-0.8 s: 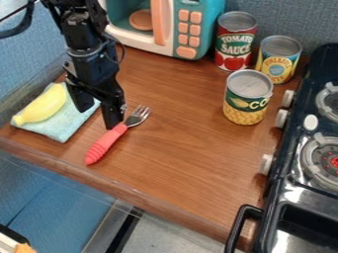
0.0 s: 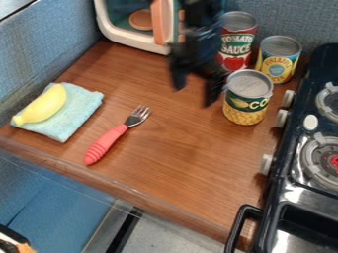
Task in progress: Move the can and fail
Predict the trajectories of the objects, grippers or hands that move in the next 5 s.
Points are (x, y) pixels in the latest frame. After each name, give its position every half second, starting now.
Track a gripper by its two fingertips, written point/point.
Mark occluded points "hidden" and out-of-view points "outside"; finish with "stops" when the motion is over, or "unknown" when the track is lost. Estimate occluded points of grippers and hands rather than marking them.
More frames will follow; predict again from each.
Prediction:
green and yellow corn can: (247, 97) (247, 97) (247, 98) (245, 103) (240, 115) (238, 121) (246, 117) stops
black robot gripper: (180, 88)/(209, 104) (224, 73)/(256, 85) (252, 68)/(283, 81) (249, 79)/(279, 98) (230, 91)/(260, 110) (208, 106)/(233, 128) (184, 101)/(211, 123) (181, 100)/(207, 120) (178, 102)/(203, 123) (176, 111)/(200, 134) (175, 120)/(196, 145)

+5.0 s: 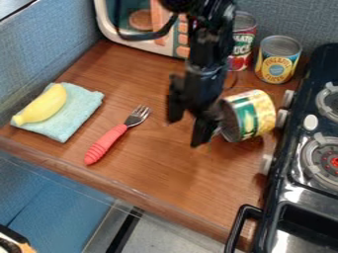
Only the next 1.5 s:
black robot gripper: (175, 120)/(196, 145) (162, 112)/(184, 137) (158, 107)/(181, 132) (157, 105)/(181, 130)

